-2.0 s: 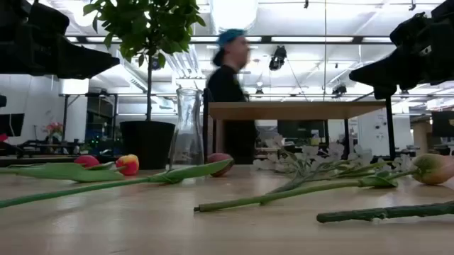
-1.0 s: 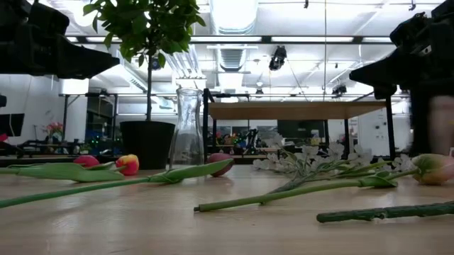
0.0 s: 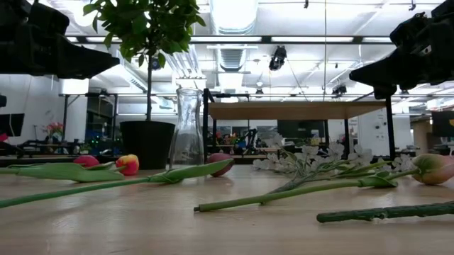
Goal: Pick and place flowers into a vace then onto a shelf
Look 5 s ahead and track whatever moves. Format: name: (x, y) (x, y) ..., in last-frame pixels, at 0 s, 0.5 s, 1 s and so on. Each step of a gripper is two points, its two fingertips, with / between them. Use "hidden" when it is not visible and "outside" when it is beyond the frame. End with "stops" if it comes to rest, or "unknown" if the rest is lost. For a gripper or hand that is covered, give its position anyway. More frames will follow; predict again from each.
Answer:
robot's left gripper: (109, 63)/(103, 61) (109, 62)/(103, 61) (109, 63)/(103, 61) (109, 62)/(103, 61) (109, 62)/(103, 61) (109, 63)/(103, 61) (109, 62)/(103, 60) (110, 61)/(104, 57) (99, 21)/(87, 10) (93, 18)/outside (73, 48)/(64, 29)
robot's right gripper: (350, 75)/(349, 76) (350, 75)/(349, 76) (350, 75)/(349, 76) (350, 75)/(349, 76) (350, 75)/(349, 76) (350, 75)/(349, 76) (349, 52)/(348, 54) (350, 40)/(349, 41) (350, 42)/(349, 42) (350, 42)/(349, 43) (349, 46)/(348, 47)

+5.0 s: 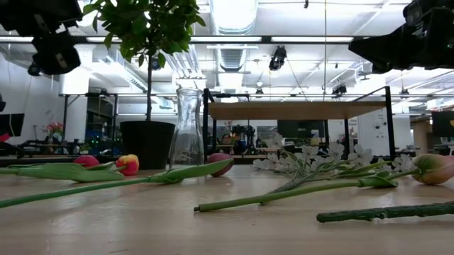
red tulip: (55, 166) (55, 166) (55, 166) (55, 166) (55, 166) (55, 166) (65, 158) (89, 121) (127, 52) (169, 31) (189, 38)
robot's left gripper: (73, 48)/(64, 29) (43, 72)/(42, 53) (6, 88)/(10, 70) outside outside outside outside (12, 100)/(12, 99) (147, 6)/(147, 6) outside (192, 0)/(192, 0)

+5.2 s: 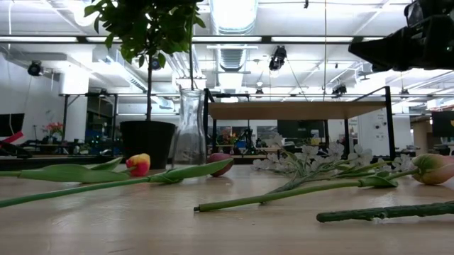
red tulip: (191, 39) (194, 37) (193, 35) (192, 32) (210, 55) (215, 59) stops
red and yellow tulip: (79, 171) (79, 171) (79, 171) (79, 171) (79, 171) (79, 171) (79, 171) (79, 172) (78, 172) (79, 172) (89, 153)
robot's left gripper: outside outside (193, 0)/(193, 0) (191, 11)/(192, 11) (189, 5)/(194, 0) (172, 25)/(173, 18) (120, 65)/(119, 48) (88, 133)/(89, 123) (86, 161)/(91, 157) (86, 176)/(89, 178) (73, 168)/(73, 168)

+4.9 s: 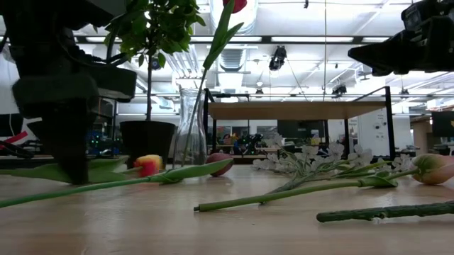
red and yellow tulip: (84, 171) (111, 80) (141, 29) (172, 32) (183, 35) (187, 37) (188, 36) (193, 38) (196, 56) (200, 73) (203, 88)
robot's left gripper: (78, 174)/(78, 174) (102, 98)/(102, 98) outside outside outside outside outside outside outside (197, 2)/outside outside

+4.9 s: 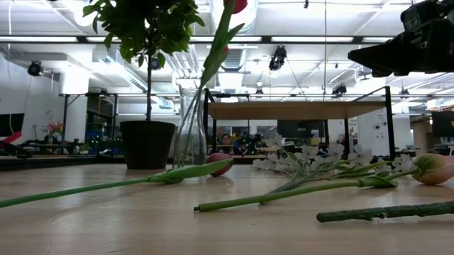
dark pink long-stemmed tulip: (145, 179) (145, 179) (145, 179) (145, 179) (145, 179) (145, 179) (145, 179) (147, 181) (177, 132) (181, 57) (185, 48)
robot's left gripper: outside outside (174, 23)/outside (179, 62)/(185, 38) (166, 99)/(187, 87) (160, 129)/(183, 131) (152, 174)/(175, 179) (156, 182)/(160, 184) (165, 127)/(165, 127) outside outside
robot's right gripper: (349, 56)/(348, 56) (349, 56)/(348, 56) (349, 55)/(348, 55) (349, 56)/(348, 56) (349, 59)/(348, 60) (349, 62)/(348, 63) (349, 62)/(348, 64) (349, 63)/(348, 64) (349, 65)/(348, 66) stops

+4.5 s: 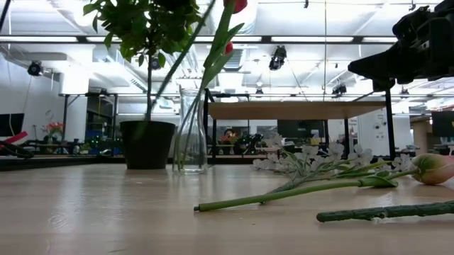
dark pink long-stemmed tulip: (181, 57) (185, 48) (190, 39) (190, 41) (197, 37) (199, 39) (199, 49) (202, 60) stops

